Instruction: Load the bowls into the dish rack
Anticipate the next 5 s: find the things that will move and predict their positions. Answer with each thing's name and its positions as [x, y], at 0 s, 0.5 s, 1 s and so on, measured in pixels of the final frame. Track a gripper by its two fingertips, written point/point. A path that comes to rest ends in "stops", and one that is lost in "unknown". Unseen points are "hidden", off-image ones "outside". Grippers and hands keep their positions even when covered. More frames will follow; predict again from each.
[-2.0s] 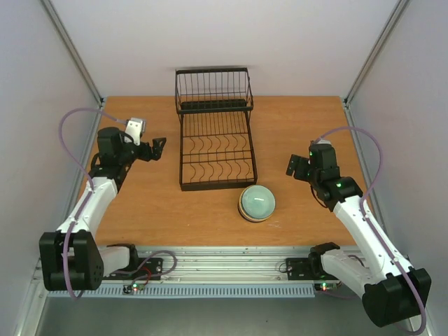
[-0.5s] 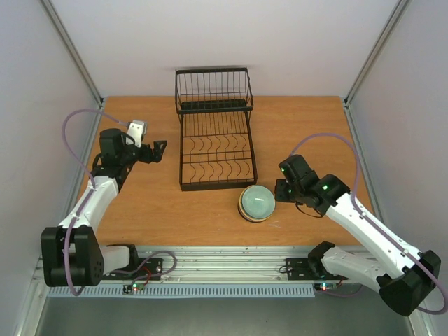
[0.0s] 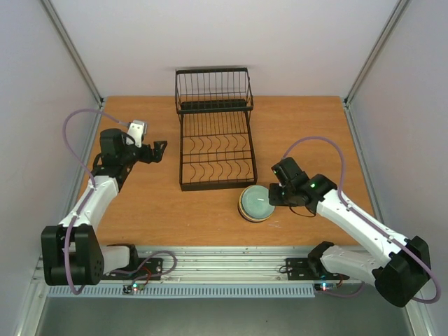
black wire dish rack: [216, 131] [216, 131] [216, 131] [216, 131] [216, 131] [216, 131] [216, 131] [218, 131] [228, 130] [237, 125] [237, 125]
pale green bowl: [258, 202] [258, 200] [259, 200] [247, 176] [237, 150] [235, 140] [236, 142] [246, 145] [258, 144] [268, 138] [266, 135]
right gripper: [270, 200]/[275, 202] [268, 202]/[272, 203] [271, 202]/[274, 203] [252, 181]/[256, 181] [238, 151]/[241, 150] [237, 139]/[240, 136] [237, 141]/[239, 137] [246, 145]/[249, 141] [260, 145]/[262, 141] [268, 139]/[270, 135] [265, 135]/[267, 131]

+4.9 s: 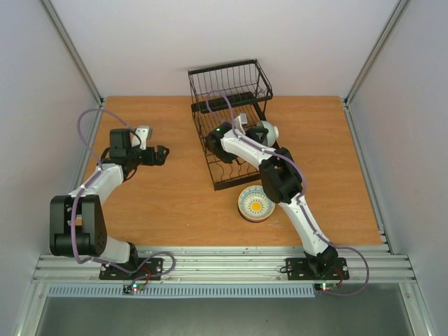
black wire dish rack: [237, 125] [237, 125] [237, 125] [237, 125] [237, 125] [237, 125] [237, 125] [237, 125] [237, 125] [244, 122] [249, 120]
pale green bowl: [267, 134] [262, 138] [267, 142] [261, 135] [261, 132] [261, 132] [264, 133] [266, 135] [268, 145] [282, 145] [294, 134]
right gripper: [266, 134]/[268, 130] [260, 138]/[262, 134] [265, 142]/[267, 138] [259, 135]/[261, 130] [258, 131]/[261, 127] [259, 131]/[261, 126] [262, 132]/[264, 128] [264, 134]/[266, 130] [266, 146]/[268, 141] [281, 146]/[283, 141] [292, 135]/[294, 130]

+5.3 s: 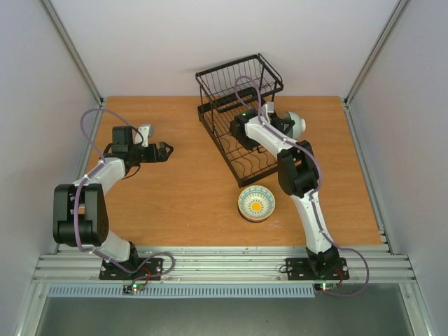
black wire dish rack: [249, 120] [242, 119] stops
pale green bowl: [294, 125] [279, 124] [271, 131] [268, 129] [268, 127] [269, 126] [269, 126] [268, 126] [269, 129] [272, 134] [274, 138]
right gripper: [293, 126]/[295, 122] [278, 123]/[280, 119] [268, 129]/[271, 125] [266, 127]/[269, 123] [267, 127]/[269, 123] [267, 127]/[269, 123] [267, 127]/[269, 123] [266, 128]/[268, 124] [268, 132]/[270, 127] [270, 138]/[272, 134] [272, 143]/[274, 139]

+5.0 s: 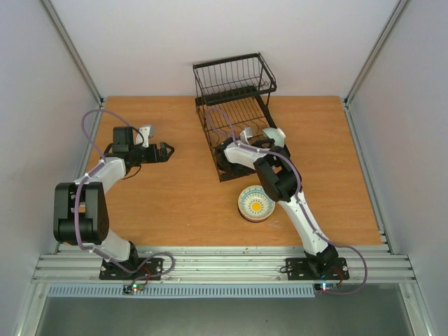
black wire dish rack: [239, 117] [239, 119] [235, 122] [232, 123] [231, 124] [228, 127] [225, 131] stops
pale green bowl: [274, 139] [272, 140] [268, 141] [264, 143] [262, 146] [261, 152] [259, 157] stops
left gripper: [174, 148]/[173, 151] [174, 148]/[173, 151] [174, 148]/[173, 151] [174, 148]/[173, 151] [173, 146]/[172, 150] [172, 142]/[171, 146] stops
right gripper: [272, 144]/[274, 139] [271, 145]/[273, 141] [267, 146]/[269, 142] [265, 148]/[267, 143] [264, 151]/[266, 147] [263, 156]/[265, 152] [262, 160]/[265, 153] [265, 170]/[270, 165] [264, 197]/[273, 197] [262, 209]/[271, 209] [263, 208]/[271, 209]

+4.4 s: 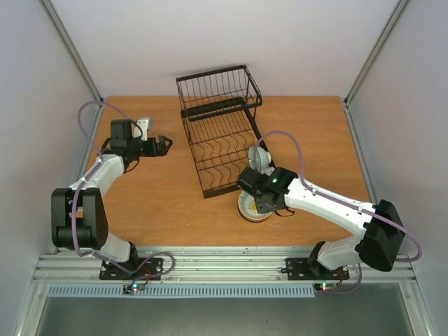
yellow and blue patterned bowl: [256, 203] [256, 203] [256, 203] [256, 203] [258, 194] [251, 176] [244, 157] [241, 153] [241, 156] [244, 157] [248, 157]
right gripper: [262, 209]/[272, 209] [263, 209]/[271, 209] [264, 208]/[270, 209] [265, 207]/[269, 208] [264, 200]/[268, 200] [253, 179]/[256, 178] [240, 157]/[243, 154] [239, 152]/[241, 148] [237, 155]/[239, 150] [240, 156]/[242, 152] [244, 156]/[246, 151]

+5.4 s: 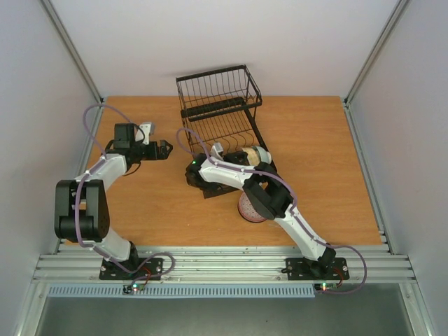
red patterned bowl: [255, 204] [255, 204] [255, 204] [255, 204] [255, 204] [255, 204] [256, 202] [258, 197] [254, 185] [246, 170] [239, 155]
right gripper: [246, 157]/[248, 153] [245, 160]/[248, 153] [249, 164]/[252, 157] [253, 194]/[262, 192] [259, 209]/[268, 209] [262, 210]/[267, 210] [263, 208]/[268, 208] [265, 203]/[269, 203] [259, 189]/[263, 189] [248, 170]/[251, 168] [238, 153]/[241, 148]

